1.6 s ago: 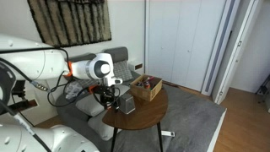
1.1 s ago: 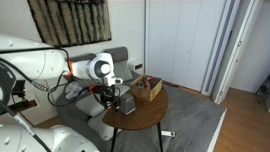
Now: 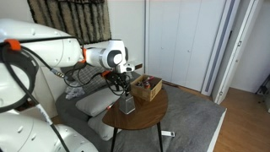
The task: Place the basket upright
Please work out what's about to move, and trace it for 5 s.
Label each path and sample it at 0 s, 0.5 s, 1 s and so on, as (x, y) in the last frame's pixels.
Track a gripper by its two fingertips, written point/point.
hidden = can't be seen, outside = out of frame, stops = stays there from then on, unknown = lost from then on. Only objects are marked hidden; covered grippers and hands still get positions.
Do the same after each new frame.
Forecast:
gray mesh basket: (127, 104) (127, 104) (127, 104) (127, 104) (127, 104) (127, 104) (127, 104) (128, 101) (128, 99) (128, 97) (130, 96)
gripper: (127, 96)/(119, 91) (129, 96)/(121, 92) (133, 97)/(124, 94) (134, 97)/(125, 94) (133, 99)/(124, 95) (133, 100)/(124, 96) (133, 100)/(125, 97) (134, 97)/(124, 95) stops

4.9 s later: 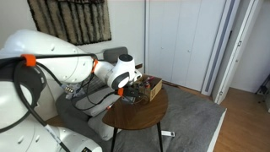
gray mesh basket: (130, 95) (130, 98) (130, 101) (131, 103) (131, 103) (131, 103) (131, 103) (131, 103) (128, 101) stops
gripper: (134, 96)/(124, 95) (134, 97)/(124, 95) (135, 97)/(123, 95) (130, 96)/(119, 93) (130, 92)/(121, 88) (130, 94)/(123, 89) (133, 96)/(128, 91) (135, 99)/(131, 96) (134, 98)/(133, 97) (133, 94)/(133, 94) (135, 93)/(134, 93)

